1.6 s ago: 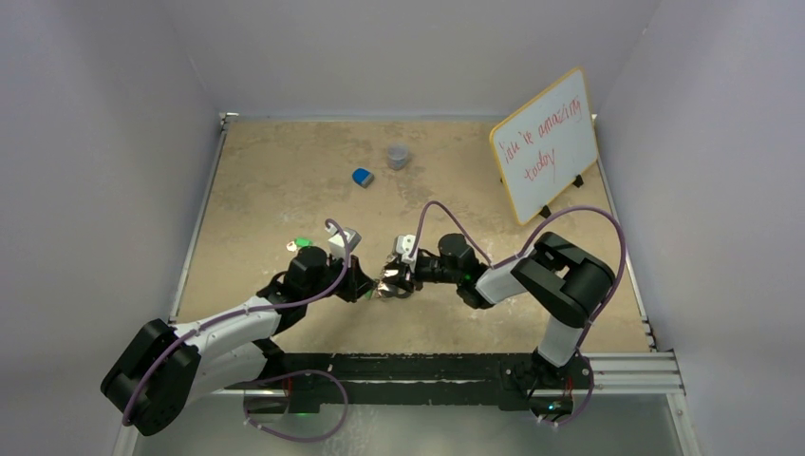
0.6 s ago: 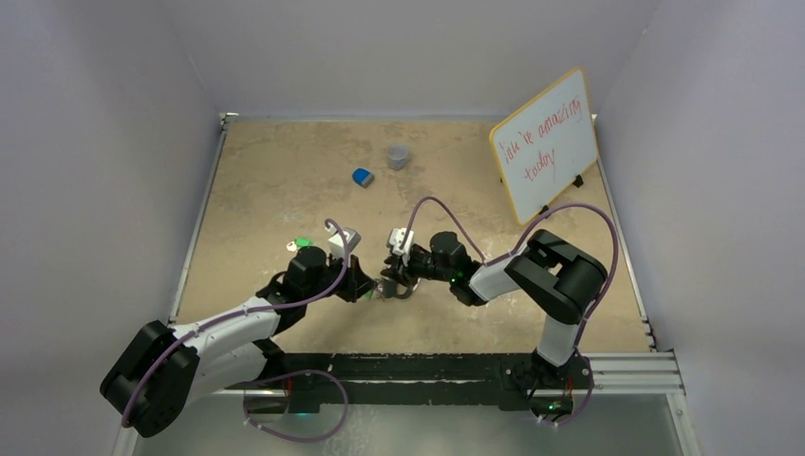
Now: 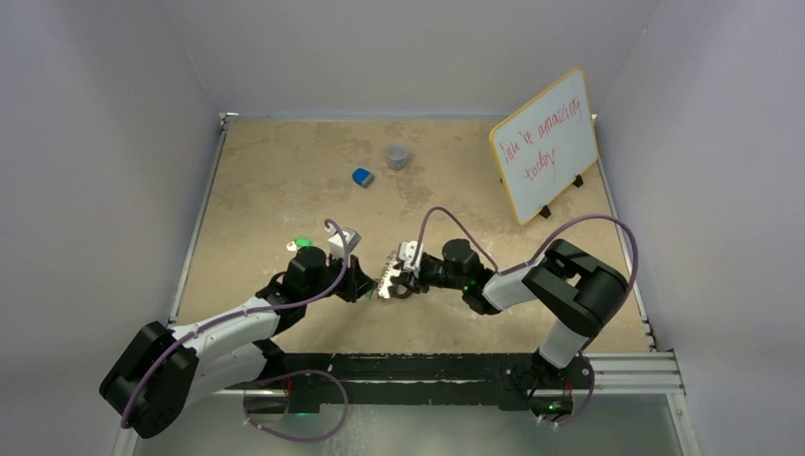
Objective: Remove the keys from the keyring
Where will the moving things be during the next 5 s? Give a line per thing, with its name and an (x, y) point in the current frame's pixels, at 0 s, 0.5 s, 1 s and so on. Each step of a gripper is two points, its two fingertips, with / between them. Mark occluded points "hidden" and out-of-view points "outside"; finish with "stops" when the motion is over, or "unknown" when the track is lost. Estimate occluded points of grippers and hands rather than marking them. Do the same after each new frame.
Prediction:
large metal keyring with black tag: (395, 276) (396, 274) (396, 272) (396, 271) (395, 271) (393, 268) (391, 263) (388, 257) stops
robot's right gripper: (389, 278)/(392, 268) (384, 292)/(383, 283) (380, 292)/(379, 282) (378, 291)/(376, 280) (376, 288)/(375, 282) (376, 287)/(376, 287) (374, 278)/(374, 278) (375, 271)/(375, 271) stops

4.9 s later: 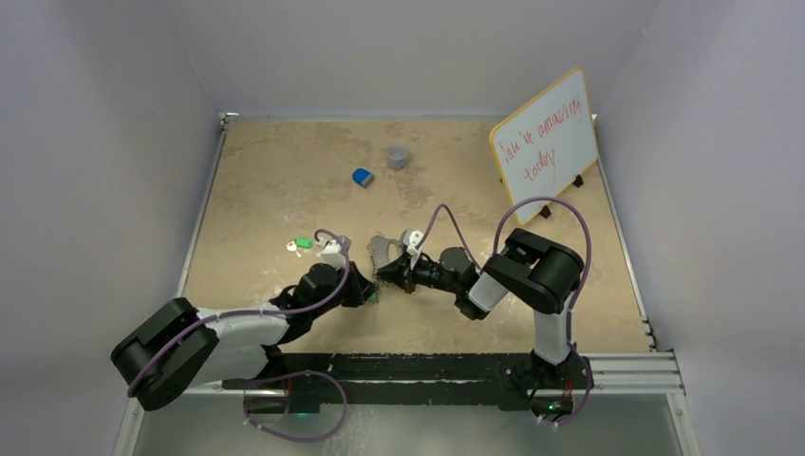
large metal keyring with black tag: (387, 256) (388, 257) (388, 259) (389, 260) (389, 262) (389, 264) (394, 253) (401, 238) (404, 233) stops
robot's left gripper: (375, 285)/(377, 285) (364, 273)/(372, 275) (367, 278)/(375, 281) (373, 273)/(378, 276) (378, 278)/(381, 280) (383, 279)/(383, 280) (382, 269)/(386, 272) (367, 268)/(382, 274) (362, 274)/(380, 279) (364, 276)/(382, 283) (371, 279)/(379, 281)
robot's right gripper: (376, 271)/(376, 271) (380, 275)/(380, 275) (382, 273)/(382, 273) (382, 274)/(382, 274) (381, 277)/(381, 277) (381, 277)/(381, 277) (384, 266)/(384, 266) (402, 244)/(402, 244) (408, 243)/(412, 238) (407, 238)/(423, 220) (420, 229)/(443, 212)

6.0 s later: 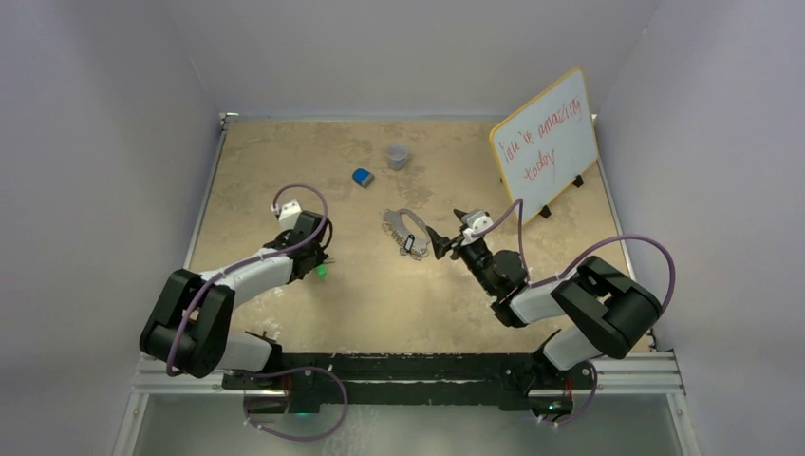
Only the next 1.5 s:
robot's left gripper: (310, 256)/(311, 256) (293, 260)/(301, 256) (280, 235)/(297, 228) (227, 237)/(262, 223)
robot's right gripper: (428, 225)/(453, 209) (437, 218)/(468, 203) (474, 207)/(511, 200) (542, 206)/(584, 204)

